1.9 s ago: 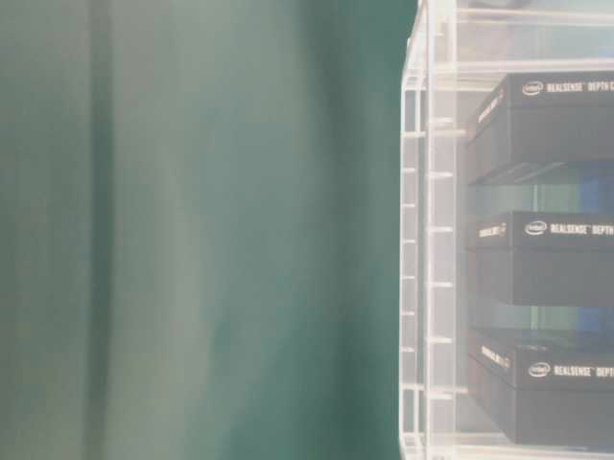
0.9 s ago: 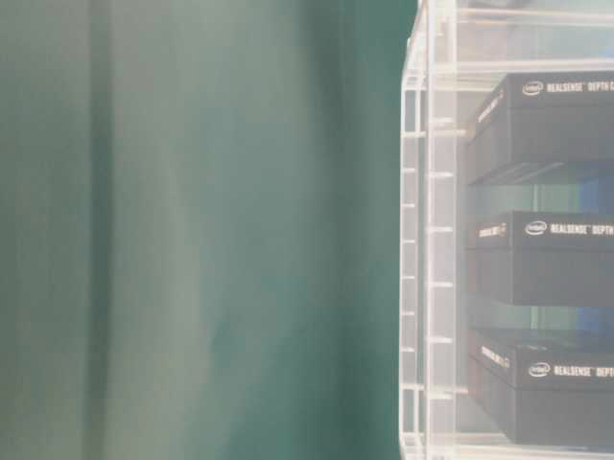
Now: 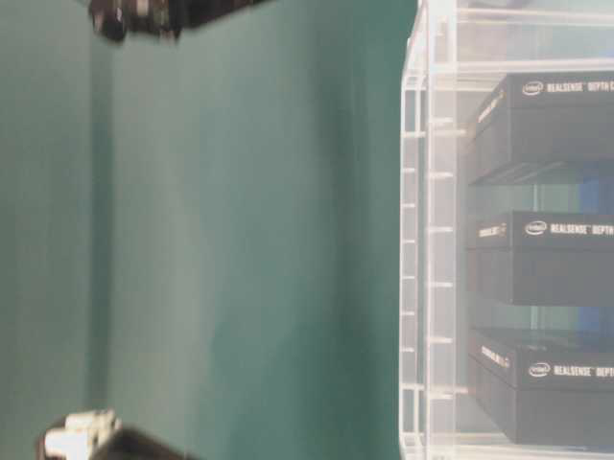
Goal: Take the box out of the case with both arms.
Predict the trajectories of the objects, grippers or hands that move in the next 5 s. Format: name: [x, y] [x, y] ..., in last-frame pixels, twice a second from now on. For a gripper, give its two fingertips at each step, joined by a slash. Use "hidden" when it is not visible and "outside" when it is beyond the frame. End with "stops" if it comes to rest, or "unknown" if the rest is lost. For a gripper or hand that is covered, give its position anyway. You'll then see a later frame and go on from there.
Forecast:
left gripper: [223, 458]/[230, 458] [254, 351]/[265, 437] [274, 318]/[284, 403] [284, 301]/[293, 386] [285, 299]/[294, 384] [285, 299]/[294, 385] [286, 302]/[294, 388] [286, 305]/[294, 389] [287, 306]/[294, 390] [324, 313]/[330, 398] [375, 322]/[379, 406]
right gripper: [292, 0]/[301, 0] [291, 133]/[304, 52] [289, 164]/[303, 85] [290, 185]/[306, 107] [292, 192]/[309, 114] [294, 192]/[311, 114] [300, 188]/[315, 110] [301, 187]/[316, 108] [301, 187]/[316, 107] [336, 184]/[347, 103] [383, 180]/[390, 97]

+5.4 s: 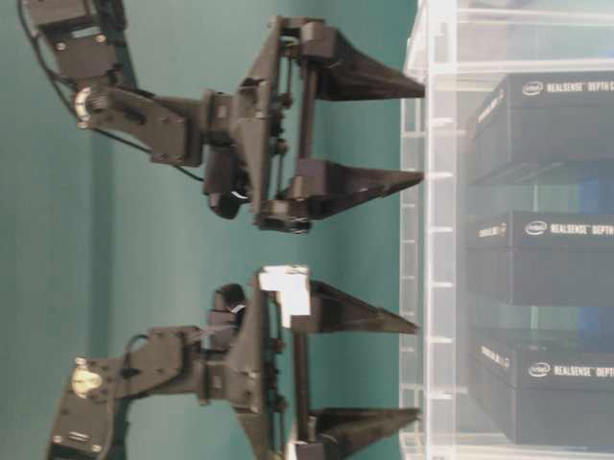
black RealSense box: [555, 127] [555, 127] [555, 131] [555, 131] [555, 132] [555, 130] [555, 127] [555, 126] [501, 108] [370, 107] [282, 109]
black RealSense box: [557, 386] [557, 386] [557, 386] [557, 386] [557, 386] [557, 388] [557, 389] [547, 390] [500, 375] [364, 365] [268, 365]
left gripper: [418, 330]/[420, 414] [460, 327]/[463, 413] [483, 330]/[487, 416] [490, 332]/[494, 419] [493, 330]/[497, 417] [495, 333]/[497, 418] [496, 337]/[497, 420] [485, 339]/[485, 421] [438, 325]/[439, 406] [314, 316]/[315, 396] [227, 318]/[229, 398]
right gripper: [423, 176]/[427, 92] [465, 181]/[469, 98] [482, 186]/[489, 105] [481, 185]/[488, 103] [486, 186]/[492, 103] [489, 181]/[495, 100] [490, 175]/[498, 97] [490, 174]/[497, 95] [438, 159]/[443, 82] [322, 156]/[328, 80] [245, 157]/[252, 81]

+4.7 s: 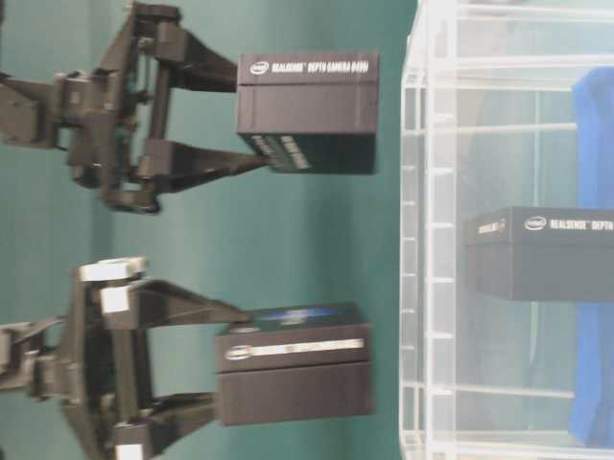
black RealSense box: [308, 112] [266, 107] [224, 103] [182, 98] [182, 98] [182, 99] [182, 99] [182, 99] [170, 91] [130, 54] [119, 24]
black RealSense box: [295, 364] [251, 365] [208, 367] [165, 368] [165, 368] [166, 368] [166, 368] [167, 368] [154, 373] [115, 401] [107, 434]
left gripper: [251, 317]/[253, 397] [212, 319]/[214, 399] [172, 320]/[175, 401] [133, 322]/[136, 402] [133, 322]/[137, 402] [133, 322]/[137, 402] [133, 322]/[137, 402] [134, 323]/[138, 403] [121, 322]/[125, 411] [83, 328]/[86, 447] outside
right gripper: [271, 160]/[277, 84] [228, 154]/[235, 79] [186, 149]/[194, 73] [144, 143]/[152, 67] [144, 143]/[152, 67] [144, 143]/[152, 67] [144, 143]/[152, 67] [144, 143]/[152, 67] [130, 139]/[139, 56] [89, 120]/[98, 11] outside

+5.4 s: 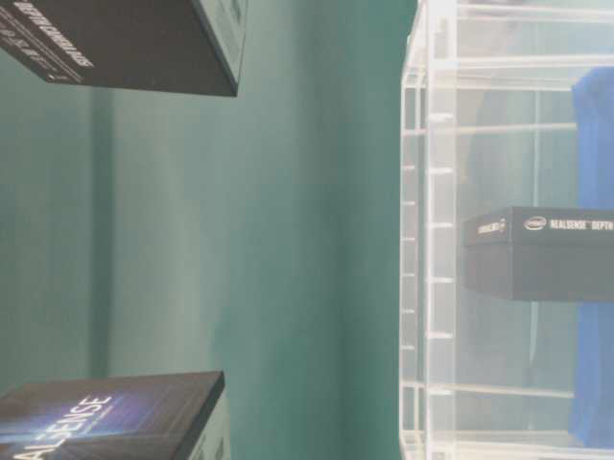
black RealSense box: [110, 0] [110, 1] [110, 2] [139, 5] [434, 15] [588, 19] [612, 20] hidden hidden hidden hidden
black RealSense box: [101, 458] [103, 458] [106, 458] [167, 458] [435, 458] [585, 458] [612, 458] hidden hidden hidden hidden
left gripper: outside outside outside [84, 444]/[79, 458] [353, 456]/[348, 458] [548, 458]/[540, 458] [610, 458]/[602, 458] [612, 458]/[608, 458] [612, 453]/[612, 458] [612, 448]/[612, 458] [534, 451]/[523, 458]
right gripper: outside outside outside [58, 40]/[59, 0] [345, 51]/[348, 0] [553, 56]/[555, 0] [612, 58]/[612, 0] [612, 67]/[612, 0] [612, 79]/[612, 0] [612, 90]/[612, 0] [548, 96]/[561, 0]

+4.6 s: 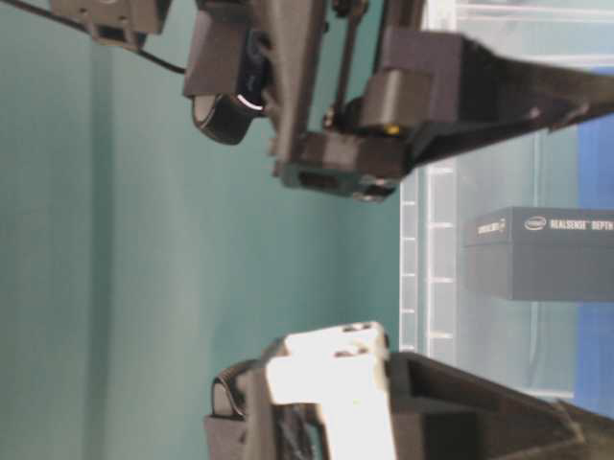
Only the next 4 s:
left gripper: [612, 446]/[612, 458] [516, 452]/[504, 458] [248, 450]/[231, 458] [243, 454]/[225, 458] outside outside outside outside outside
right gripper: [612, 91]/[612, 0] [534, 97]/[549, 0] [281, 85]/[300, 0] [269, 81]/[288, 0] outside outside outside outside outside

